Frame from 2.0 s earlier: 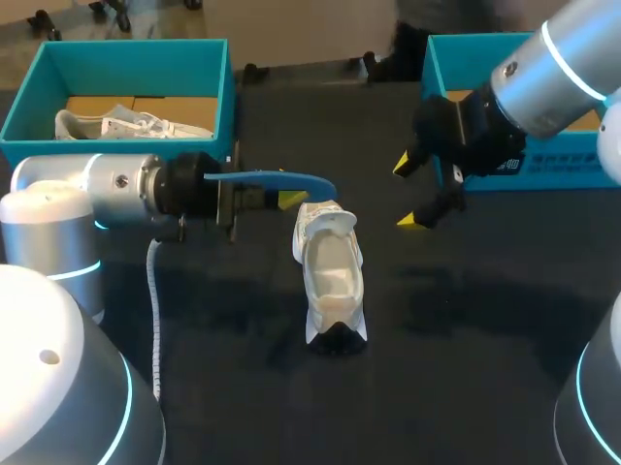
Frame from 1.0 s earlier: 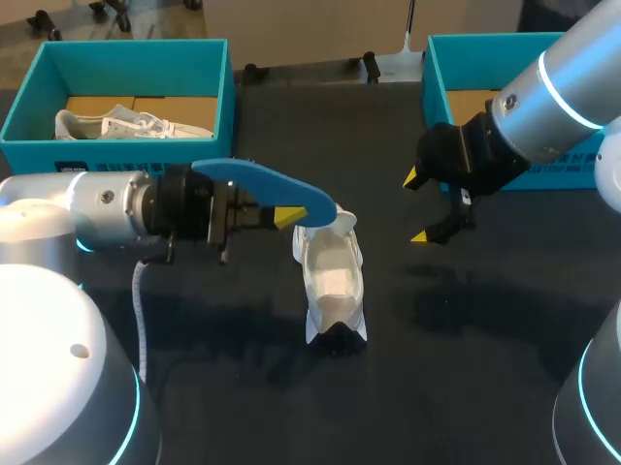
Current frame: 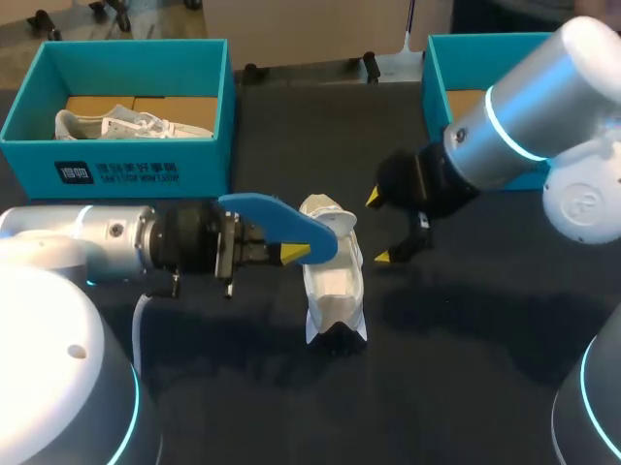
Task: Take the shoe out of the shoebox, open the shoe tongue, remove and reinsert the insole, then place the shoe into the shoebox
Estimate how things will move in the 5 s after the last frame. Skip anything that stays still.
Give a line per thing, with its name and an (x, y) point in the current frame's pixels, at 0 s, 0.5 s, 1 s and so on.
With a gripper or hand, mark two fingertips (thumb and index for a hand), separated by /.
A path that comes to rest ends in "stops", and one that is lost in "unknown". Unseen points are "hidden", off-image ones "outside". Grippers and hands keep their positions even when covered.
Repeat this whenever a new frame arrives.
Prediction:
blue and black insole: (281, 228) (288, 236) (295, 244) (302, 252) (306, 252) (312, 269) (320, 271) (325, 277) (327, 278) (332, 278) (333, 282)
human hand: outside outside outside (313, 81)/(327, 94) outside (19, 81)/(6, 88) outside outside outside outside outside
robot's left gripper: (310, 242)/(310, 245) (309, 252)/(309, 256) (312, 253)/(312, 257) (317, 256)/(317, 259) (322, 255)/(322, 259) (327, 265)/(328, 269) (331, 268)/(331, 272) (332, 271)/(332, 275) (334, 272)/(334, 275) (339, 270)/(339, 273) (338, 253)/(338, 277)
robot's right gripper: (381, 258)/(373, 209) (371, 269)/(363, 222) (367, 275)/(362, 229) (373, 275)/(371, 230) stops

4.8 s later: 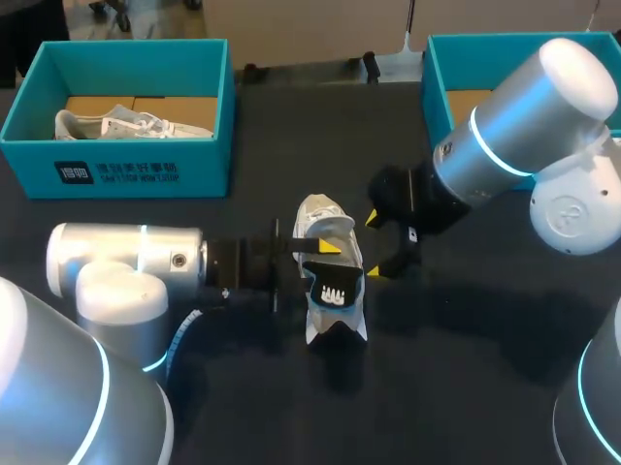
blue and black insole: (333, 282) (333, 281) (332, 273) (333, 271) (332, 268) (331, 264) (332, 263) (332, 261) (332, 260) (330, 255) (328, 253)
human hand: outside (11, 85)/(3, 96) (58, 38)/(49, 46) (269, 18)/(260, 28) (349, 38)/(339, 46) (343, 85)/(331, 89) outside outside outside outside outside
robot's left gripper: (340, 255)/(340, 278) (333, 267)/(333, 283) (330, 283)/(329, 286) (336, 279)/(336, 283) (334, 264)/(333, 289) (325, 282)/(325, 284) (327, 272)/(327, 274) (330, 260)/(330, 272) (330, 272)/(329, 277) (325, 267)/(324, 269) (333, 256)/(332, 268)

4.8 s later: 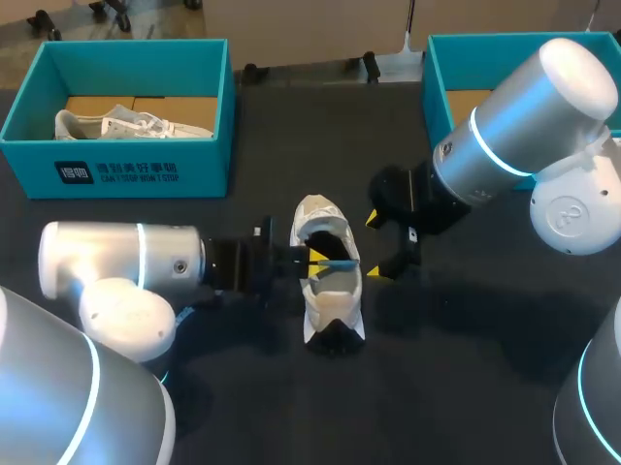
robot's left gripper: (327, 262)/(326, 264) (335, 257)/(333, 272) (332, 274)/(331, 277) (335, 270)/(334, 273) (339, 256)/(335, 280) (333, 247)/(326, 283) (329, 228)/(310, 272) (318, 203)/(285, 251) (318, 205)/(279, 249) (325, 206)/(272, 235) (328, 205)/(271, 220)
robot's right gripper: (373, 275)/(372, 230) (373, 275)/(372, 230) (373, 275)/(372, 230) (373, 275)/(372, 230) (373, 275)/(372, 230) (373, 275)/(372, 230) (373, 275)/(372, 230) (373, 275)/(372, 230) (375, 275)/(373, 230) (426, 260)/(421, 215) (471, 235)/(462, 191)

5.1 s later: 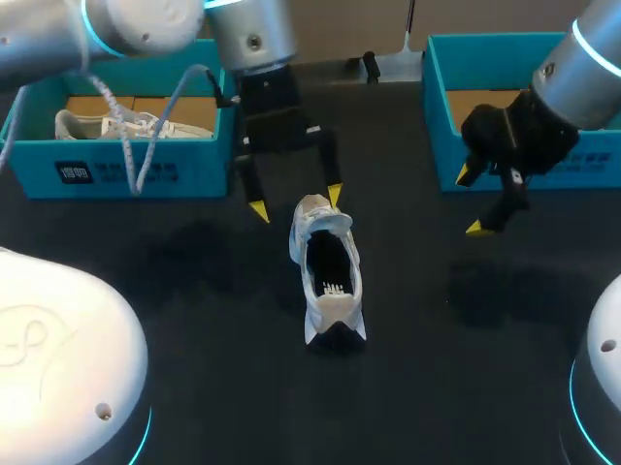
human hand: outside outside outside outside outside outside outside outside (17, 64)/(12, 76) (76, 41)/(68, 53) (181, 60)/(183, 69)
robot's left gripper: (329, 206)/(271, 219) (329, 220)/(271, 228) (308, 249)/(294, 251) (304, 254)/(303, 254) (317, 261)/(316, 262) (323, 274)/(323, 274) (328, 282)/(328, 282) (340, 289)/(339, 289) (340, 294)/(339, 294) (340, 307)/(339, 307) (336, 308)/(335, 308)

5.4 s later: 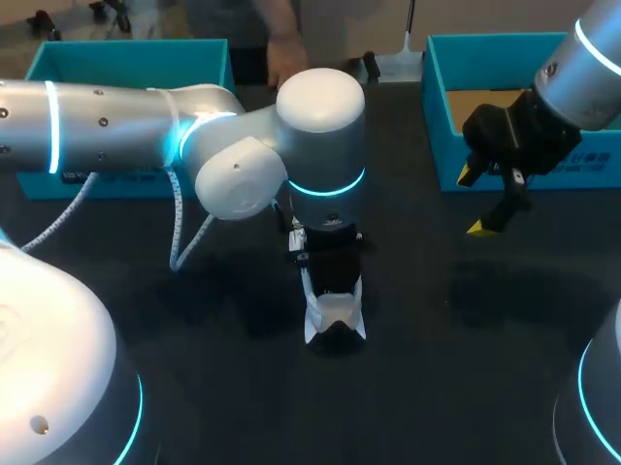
human hand: (271, 84)/(283, 91) (289, 50)/(299, 62) outside outside outside outside outside outside outside outside outside
robot's left gripper: (332, 288)/(331, 288) (331, 258)/(330, 258) (334, 258)/(315, 261) (348, 256)/(297, 262) (351, 244)/(299, 250) (354, 218)/(300, 222) (347, 203)/(298, 205) (347, 227)/(310, 226) (332, 232)/(300, 231) (337, 235)/(312, 236) (334, 241)/(306, 241)

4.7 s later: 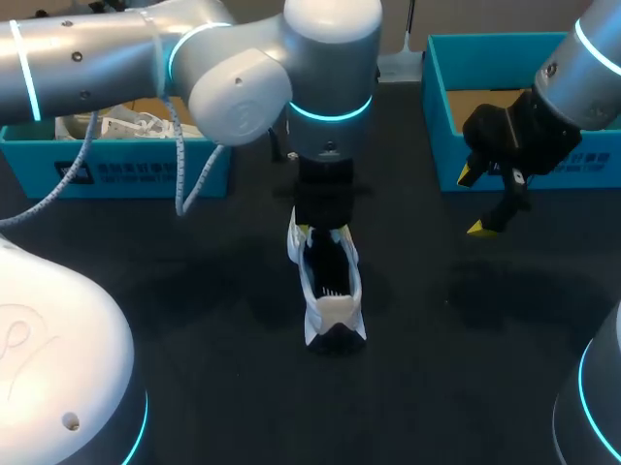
robot's left gripper: (332, 230)/(309, 231) (343, 241)/(302, 242) (334, 234)/(316, 234) (337, 252)/(321, 255) (330, 223)/(293, 249) (335, 242)/(309, 284) (334, 271)/(336, 322) (323, 293)/(345, 340) (328, 298)/(341, 345) (336, 304)/(342, 342) (338, 325)/(339, 334)

